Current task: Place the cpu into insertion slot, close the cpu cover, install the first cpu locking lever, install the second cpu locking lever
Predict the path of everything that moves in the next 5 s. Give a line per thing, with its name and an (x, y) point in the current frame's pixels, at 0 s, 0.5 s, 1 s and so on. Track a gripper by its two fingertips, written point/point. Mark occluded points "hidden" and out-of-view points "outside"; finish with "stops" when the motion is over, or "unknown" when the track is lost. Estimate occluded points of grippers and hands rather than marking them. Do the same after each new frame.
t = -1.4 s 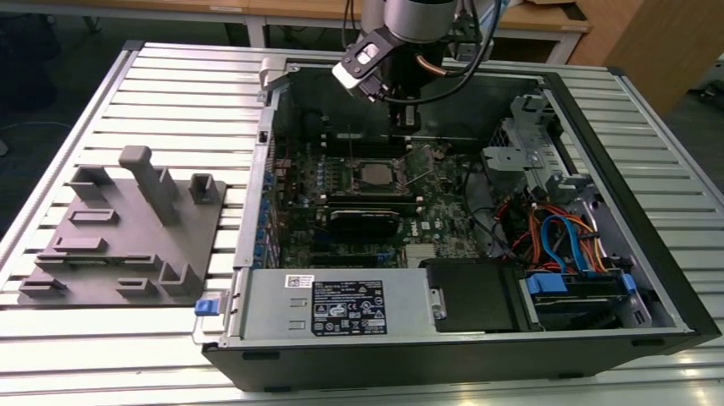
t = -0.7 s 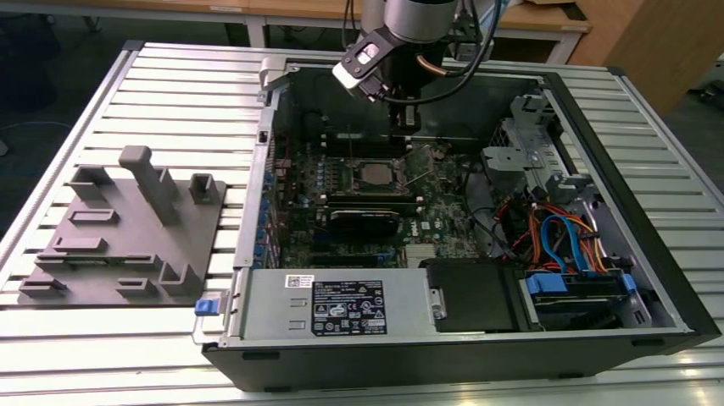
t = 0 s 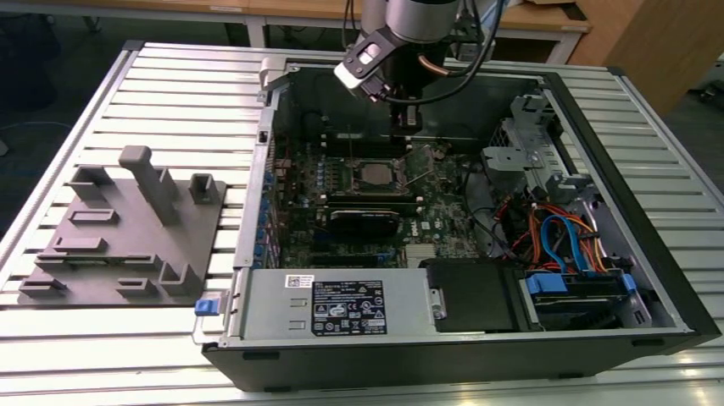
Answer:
gripper: (395, 152)/(395, 152) (398, 152)/(398, 152) (398, 152)/(398, 152) (400, 152)/(400, 152) (403, 152)/(403, 152) (405, 152)/(405, 152) stops

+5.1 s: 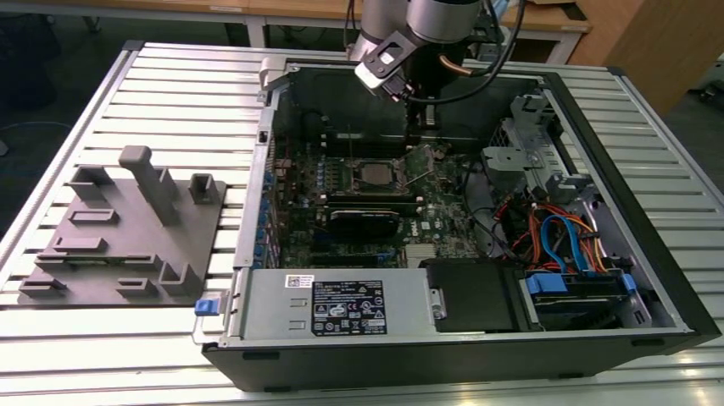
gripper: (410, 152)/(410, 152) (411, 152)/(411, 152) (412, 153)/(412, 152) (412, 153)/(412, 153) (412, 155)/(412, 155) (413, 155)/(413, 155) (415, 156)/(415, 156) (418, 156)/(418, 156) (420, 157)/(420, 157) (422, 157)/(422, 157) (426, 158)/(426, 158)

